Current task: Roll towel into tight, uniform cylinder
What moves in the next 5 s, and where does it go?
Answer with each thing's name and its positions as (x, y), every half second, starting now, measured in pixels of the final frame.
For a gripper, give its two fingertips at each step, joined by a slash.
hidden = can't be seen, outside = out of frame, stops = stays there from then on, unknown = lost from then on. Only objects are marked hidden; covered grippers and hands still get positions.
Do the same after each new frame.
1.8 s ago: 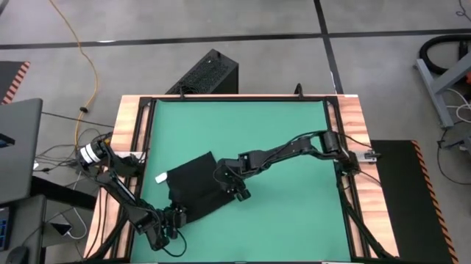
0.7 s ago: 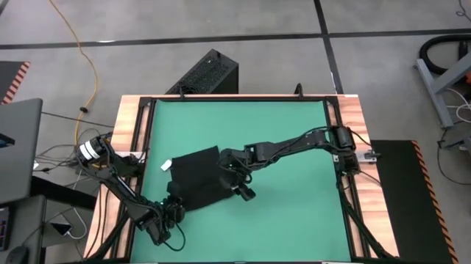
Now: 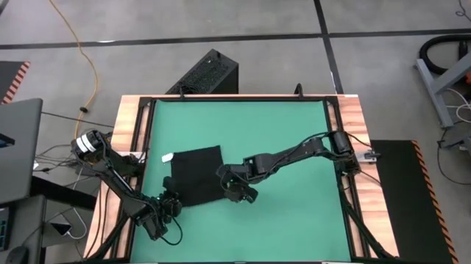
robot's left gripper: (184, 195)/(184, 195) (183, 193)/(183, 193) (183, 193)/(183, 193) (183, 193)/(183, 193) (185, 198)/(185, 198) (187, 202)/(187, 202) (187, 207)/(187, 207) (188, 210)/(188, 210) (186, 213)/(186, 213) (196, 219)/(196, 219) (195, 198)/(195, 198)
robot's right gripper: (231, 196)/(220, 187) (228, 197)/(216, 189) (230, 191)/(221, 181) (228, 192)/(225, 186) (226, 193)/(226, 192) (229, 192)/(229, 192) (228, 186)/(228, 186) (232, 181)/(232, 180) stops

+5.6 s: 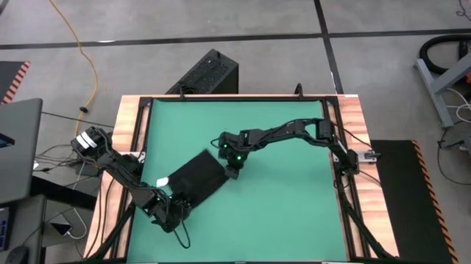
black towel with white tag: (196, 180) (195, 180) (195, 180) (194, 180) (194, 180) (195, 177) (196, 175) (197, 173) (197, 173) (208, 172) (218, 173)
robot's left gripper: (193, 201)/(193, 201) (191, 203)/(191, 203) (190, 200)/(190, 200) (190, 200)/(190, 200) (186, 198)/(186, 198) (183, 190)/(183, 190) (183, 189)/(183, 189) (185, 190)/(185, 190) (187, 192)/(187, 192) (194, 188)/(194, 188) (199, 187)/(199, 187)
robot's right gripper: (226, 177)/(226, 176) (227, 172)/(227, 168) (217, 182)/(216, 178) (219, 174)/(218, 171) (225, 175)/(225, 171) (226, 178)/(227, 175) (218, 165)/(218, 160) (206, 158)/(206, 154) (211, 162)/(211, 158) (228, 167)/(229, 163) (238, 161)/(239, 157)

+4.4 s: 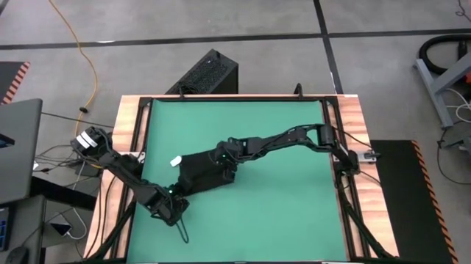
black towel with white tag: (206, 172) (218, 173) (218, 172) (225, 171) (228, 169) stops
robot's left gripper: (190, 188)/(190, 188) (200, 187)/(200, 187) (199, 185)/(199, 185) (205, 188)/(205, 188) (208, 180)/(208, 180) (207, 178)/(207, 178) (207, 178)/(207, 178) (207, 177)/(207, 177) (209, 179)/(209, 179) (209, 180)/(209, 180) (209, 191)/(209, 191)
robot's right gripper: (225, 165)/(226, 161) (236, 164)/(237, 159) (238, 168)/(238, 163) (244, 168)/(244, 163) (238, 188)/(237, 177) (245, 187)/(244, 172) (249, 186)/(247, 172) (249, 183)/(249, 173) (250, 179)/(250, 178) (249, 184)/(249, 184) (247, 186)/(248, 185)

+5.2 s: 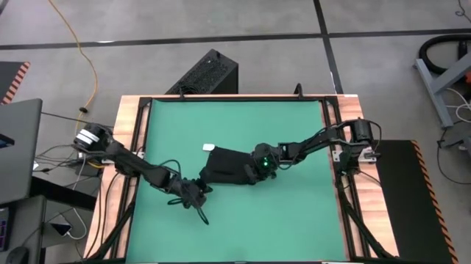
black towel with white tag: (230, 166) (233, 170) (236, 170) (237, 169) (237, 168) (237, 166) (237, 160) (237, 158) stops
robot's left gripper: (212, 190)/(212, 190) (218, 184)/(218, 184) (222, 180)/(222, 180) (224, 175)/(224, 175) (225, 168)/(225, 168) (223, 170)/(223, 170) (222, 170)/(222, 170) (220, 170)/(220, 170) (221, 170)/(221, 170) (225, 168)/(225, 168) (229, 165)/(229, 165)
robot's right gripper: (246, 186)/(247, 186) (249, 192)/(249, 192) (249, 192)/(250, 192) (249, 191)/(250, 191) (249, 191)/(249, 191) (249, 187)/(250, 187) (255, 174)/(258, 171) (258, 162)/(262, 156) (253, 164)/(253, 161) (255, 167)/(256, 165) (255, 167)/(256, 165)

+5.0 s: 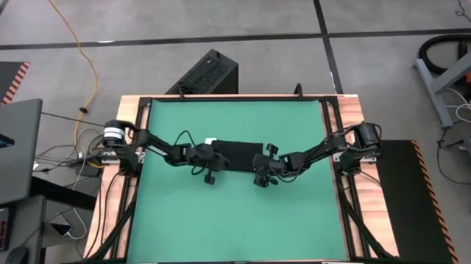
black towel with white tag: (237, 156) (238, 169) (236, 184) (238, 188) stops
robot's left gripper: (229, 165)/(229, 165) (224, 177)/(224, 177) (219, 197)/(219, 197) (219, 198)/(219, 198) (220, 198)/(220, 198) (220, 200)/(220, 200) (222, 202)/(222, 202) (223, 192)/(223, 192) (222, 191)/(222, 191) (222, 200)/(222, 200) (220, 201)/(220, 201)
robot's right gripper: (255, 167)/(256, 165) (259, 177)/(260, 175) (259, 195)/(260, 193) (255, 200)/(255, 194) (252, 215)/(251, 201) (256, 208)/(257, 195) (256, 203)/(257, 199) (258, 204)/(258, 204) (256, 204)/(257, 204) (260, 199)/(260, 199) (259, 199)/(260, 198)

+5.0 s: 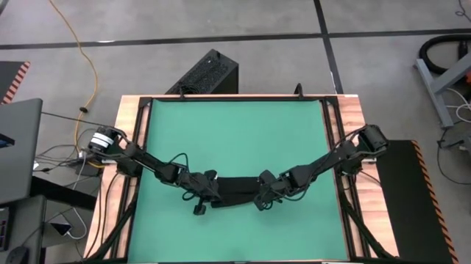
robot's left gripper: (220, 201)/(220, 201) (217, 206)/(217, 206) (222, 186)/(222, 186) (222, 195)/(222, 195) (218, 199)/(218, 199) (213, 193)/(213, 193) (223, 200)/(223, 200) (232, 195)/(232, 195) (227, 191)/(227, 191) (223, 195)/(223, 195) (220, 194)/(220, 194)
robot's right gripper: (259, 199)/(260, 198) (263, 193)/(263, 193) (264, 191)/(264, 191) (267, 195)/(268, 194) (266, 193)/(266, 193) (265, 189)/(266, 189) (264, 188)/(265, 187) (264, 188)/(265, 188) (263, 187)/(264, 186) (255, 183)/(256, 182) (249, 177)/(250, 175)

